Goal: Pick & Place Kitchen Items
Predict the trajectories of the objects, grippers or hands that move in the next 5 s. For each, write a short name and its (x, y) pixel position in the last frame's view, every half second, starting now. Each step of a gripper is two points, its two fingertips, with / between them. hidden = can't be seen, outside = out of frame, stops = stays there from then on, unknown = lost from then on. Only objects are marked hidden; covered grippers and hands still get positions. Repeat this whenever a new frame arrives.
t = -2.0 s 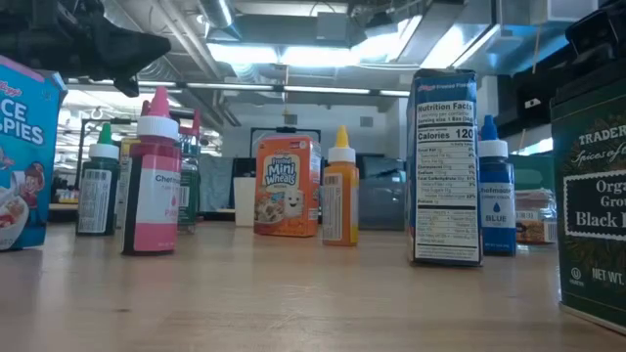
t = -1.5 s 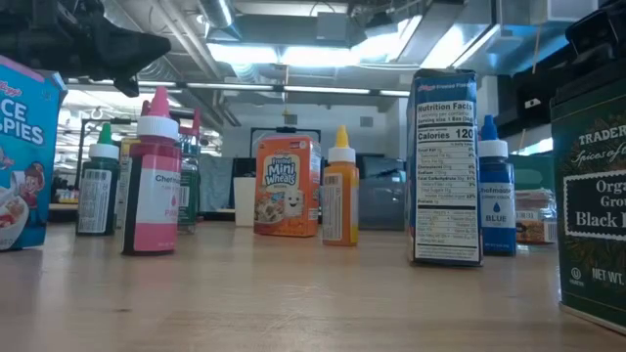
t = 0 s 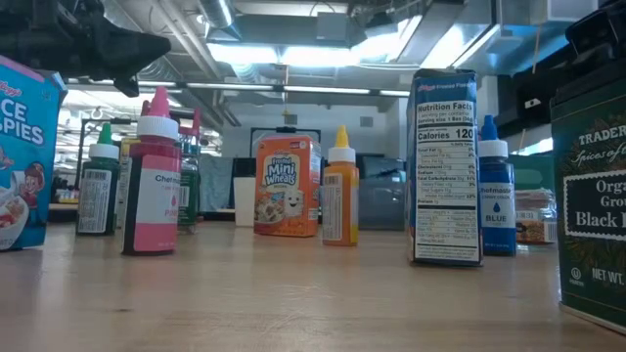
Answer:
robot's right gripper: (520, 81)/(519, 81) (520, 81)/(519, 81) (516, 59)/(512, 62) (503, 31)/(482, 57) (454, 58)/(455, 81) (430, 99)/(454, 116) (437, 128)/(463, 141) (435, 157)/(462, 164) (442, 159)/(458, 163) (440, 127)/(449, 130) (445, 66)/(453, 67)

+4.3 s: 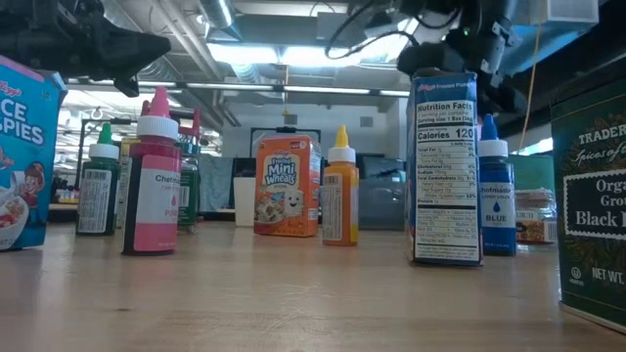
robot's right gripper: (440, 152)/(449, 155) (442, 75)/(451, 77) (459, 89)/(467, 88) (450, 136)/(458, 136) (455, 162)/(463, 162) (453, 181)/(462, 180) (450, 183)/(465, 182) (451, 182)/(469, 181) (448, 157)/(466, 156) (430, 96)/(447, 100) (429, 7)/(442, 21)

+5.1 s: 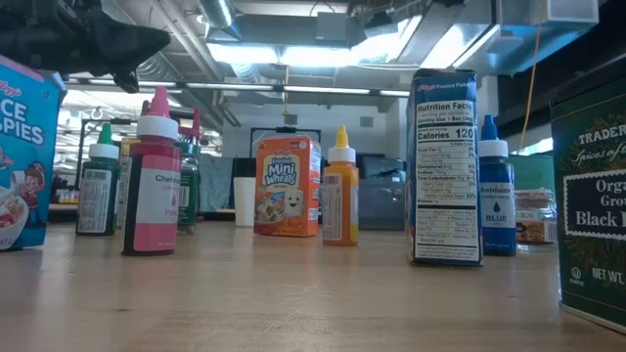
robot's left gripper: (171, 39)/(170, 39) (170, 17)/(165, 11) outside outside outside outside (226, 21)/(212, 11) (221, 20)/outside (207, 60)/(190, 43) (206, 89)/(200, 79) (204, 101)/(196, 92)
robot's right gripper: outside/(444, 9) outside/(436, 16) outside outside outside (401, 5)/(407, 7) (390, 22)/(399, 22) (392, 27)/(400, 26) (393, 29)/(400, 30) (398, 40)/(403, 42) (398, 40)/(402, 41)

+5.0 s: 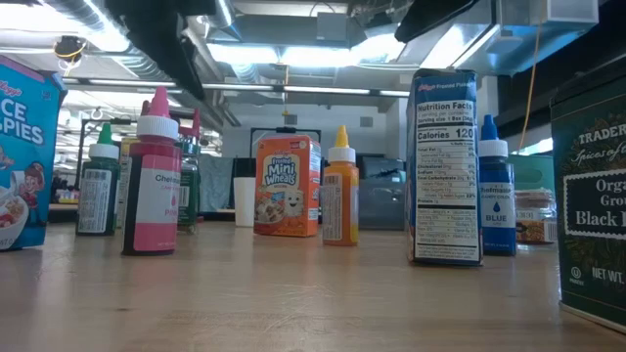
robot's left gripper: (204, 101)/(196, 92) (190, 141)/(180, 134) (189, 153)/(179, 140) (193, 149)/(181, 137) (191, 138)/(161, 128) (202, 135)/(168, 126) (200, 156)/(164, 148) (199, 178)/(163, 172) (200, 182)/(165, 177) stops

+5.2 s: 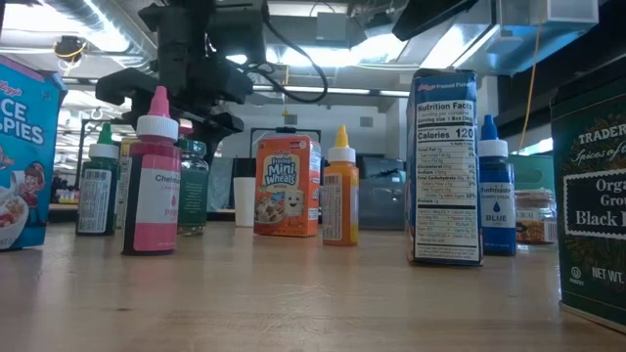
green-label glass spice jar: (189, 183) (199, 144) (223, 119) (256, 103) hidden hidden hidden hidden hidden hidden hidden
robot's left gripper: (199, 181)/(169, 178) (194, 161)/(171, 157) (241, 80)/(227, 77) (263, 110)/(257, 109) (260, 163)/(257, 160) (264, 170)/(262, 168) (265, 170)/(263, 168) (262, 178)/(259, 176) (261, 179)/(259, 177) (263, 179)/(261, 177) (266, 152)/(266, 151)
robot's right gripper: (396, 36)/(401, 40) (395, 35)/(400, 39) (391, 30)/(395, 34) (384, 23)/(387, 25) (377, 33)/(381, 34) (376, 37)/(380, 38) stops

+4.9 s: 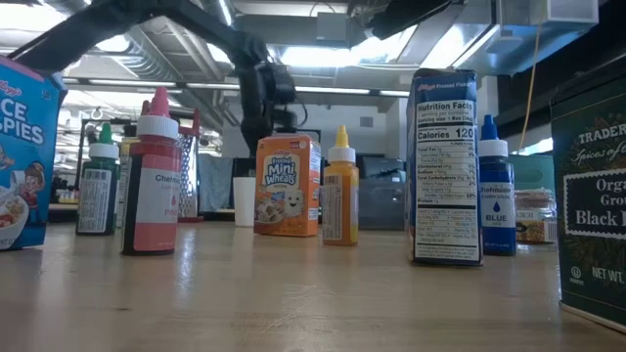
robot's left gripper: (264, 162)/(263, 161) (247, 119)/(250, 112) (217, 69)/(213, 57) (237, 61)/(227, 44) (242, 67)/(228, 51) (241, 67)/(228, 51) (236, 59)/(219, 40) (228, 60)/(208, 42) (227, 61)/(208, 44) stops
robot's right gripper: (376, 37)/(379, 39) (394, 54)/(397, 55) (472, 6)/(459, 29) (526, 45)/(503, 61) (503, 83)/(480, 94) (498, 112)/(473, 118) (498, 150)/(470, 153) (500, 175)/(471, 177) (491, 171)/(462, 174) (489, 171)/(462, 174) (485, 173)/(465, 176)

